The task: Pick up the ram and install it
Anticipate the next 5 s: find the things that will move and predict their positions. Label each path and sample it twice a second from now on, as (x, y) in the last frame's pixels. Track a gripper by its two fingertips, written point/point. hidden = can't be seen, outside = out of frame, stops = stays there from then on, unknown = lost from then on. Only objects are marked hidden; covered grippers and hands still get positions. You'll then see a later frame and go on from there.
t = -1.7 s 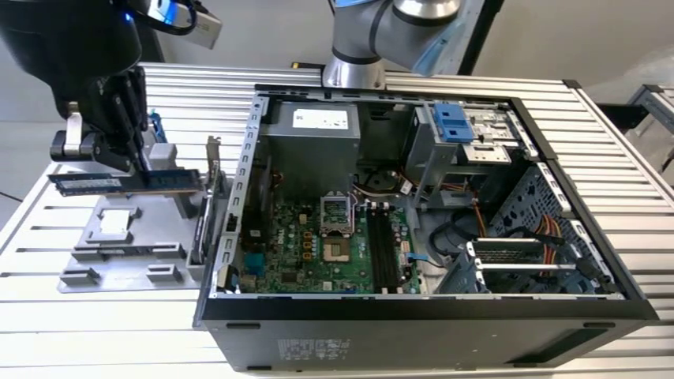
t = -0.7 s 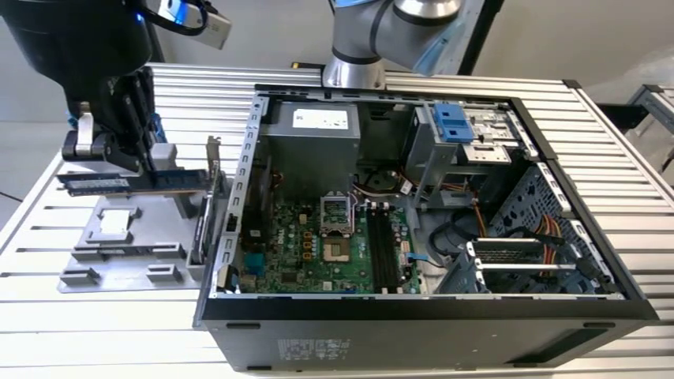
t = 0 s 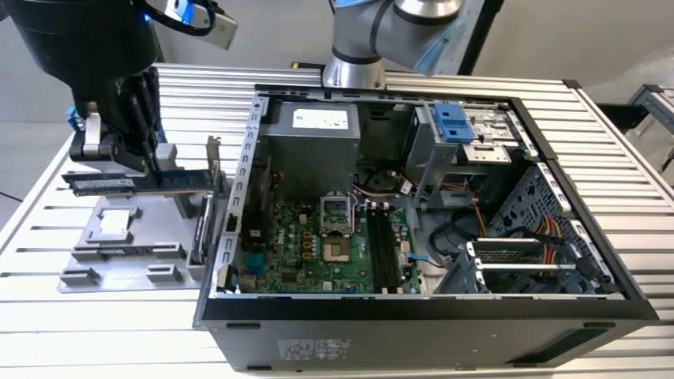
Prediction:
RAM stick: (138, 183) (142, 182) (146, 182) (150, 182) (153, 182) (156, 182) (159, 182) (162, 182) (165, 182) (168, 182) (171, 182)
black robot gripper: (142, 184)/(144, 178) (146, 184)/(148, 178) (150, 184)/(152, 178) (154, 184)/(156, 178) (157, 184)/(159, 178) (160, 184)/(162, 178) (164, 184)/(166, 178) (167, 184)/(170, 178) (170, 184)/(173, 178) (173, 184)/(175, 178) (176, 184)/(178, 178)

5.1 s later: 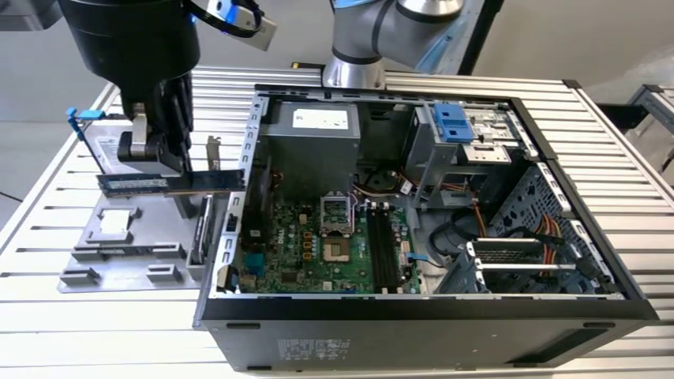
RAM stick: (172, 182) (177, 182) (182, 182) (187, 182) (191, 182) (195, 182) (200, 182) (204, 182) (208, 183) (212, 183) (216, 183)
black robot gripper: (177, 184)/(179, 178) (183, 184)/(185, 178) (188, 184)/(190, 178) (193, 184)/(195, 178) (198, 184)/(200, 178) (202, 184)/(204, 178) (206, 184)/(208, 178) (210, 184)/(212, 178) (215, 184)/(216, 178) (219, 184)/(220, 178) (223, 184)/(224, 178)

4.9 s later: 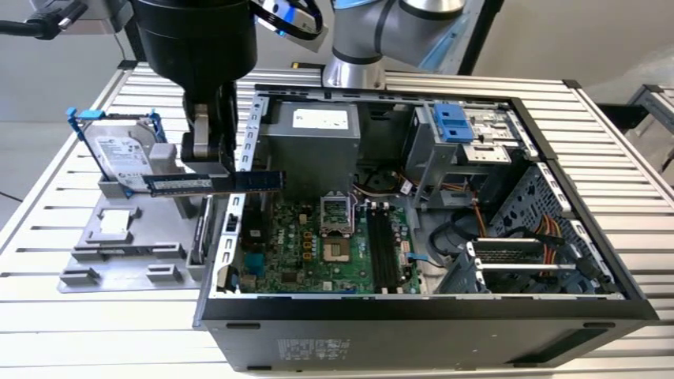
RAM stick: (215, 183) (220, 183) (224, 183) (227, 183) (231, 183) (235, 183) (238, 183) (241, 183) (244, 183) (248, 183) (252, 183)
black robot gripper: (222, 184)/(223, 178) (227, 184)/(228, 178) (230, 184)/(232, 178) (234, 184)/(235, 178) (238, 184)/(239, 178) (242, 184)/(243, 178) (245, 184)/(246, 178) (248, 184)/(249, 178) (251, 184)/(253, 178) (255, 184)/(256, 178) (259, 184)/(261, 178)

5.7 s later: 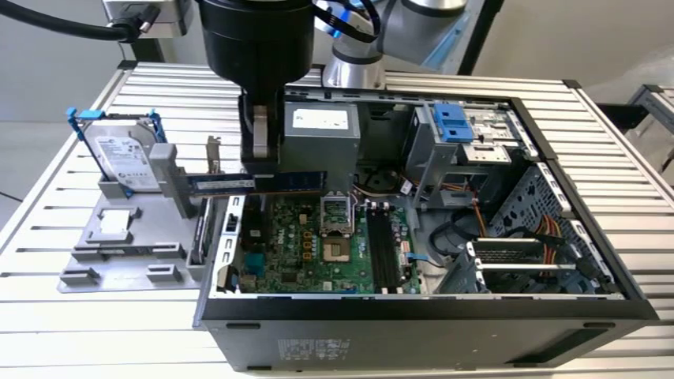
RAM stick: (257, 183) (260, 183) (264, 183) (268, 183) (271, 183) (275, 183) (278, 183) (282, 183) (286, 183) stops
black robot gripper: (265, 184)/(266, 178) (269, 184)/(270, 178) (272, 184)/(273, 178) (276, 184)/(277, 178) (280, 184)/(281, 178) (283, 184)/(284, 178) (287, 184)/(287, 178) (290, 184)/(290, 178) (294, 184)/(294, 178) stops

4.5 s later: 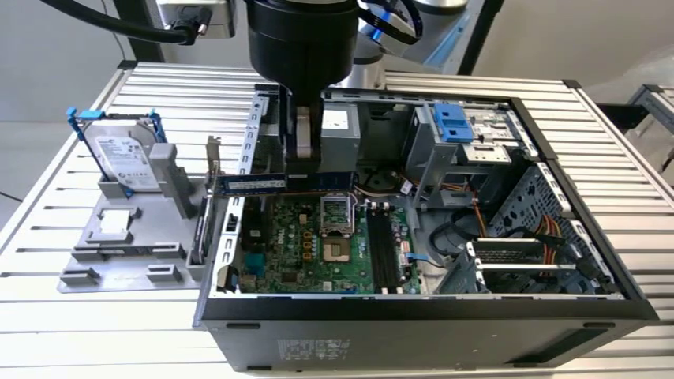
RAM stick: (289, 183) (290, 183) (292, 183) (292, 183) (296, 183) (303, 183) (307, 183) (310, 183) (311, 183) (313, 183) (317, 183)
black robot gripper: (297, 184)/(297, 178) (299, 184)/(299, 178) (300, 184)/(300, 178) (301, 184)/(301, 178) (305, 184)/(305, 178) (313, 184)/(313, 178) (318, 184)/(318, 178) (320, 184)/(320, 178) (321, 184)/(321, 178) stops

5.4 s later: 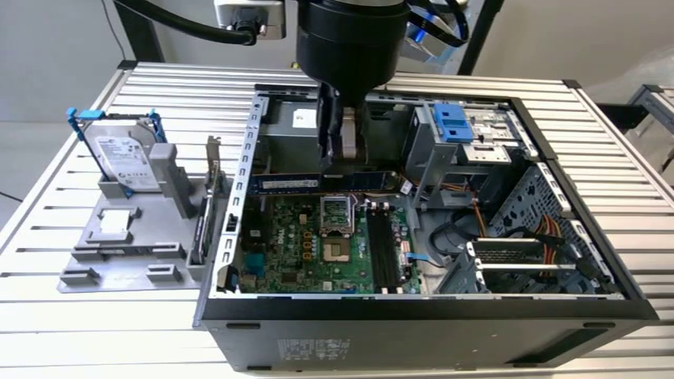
RAM stick: (320, 183) (323, 183) (328, 183) (333, 183) (339, 183) (346, 183) (353, 183) (360, 183) (367, 182) (372, 182) (375, 182)
black robot gripper: (331, 184)/(331, 178) (333, 184)/(333, 178) (337, 184)/(337, 178) (343, 184)/(343, 178) (349, 184)/(349, 178) (357, 184)/(357, 178) (364, 184)/(363, 178) (371, 184)/(370, 178) (378, 183)/(377, 177) (383, 183)/(382, 177) (385, 183)/(384, 177)

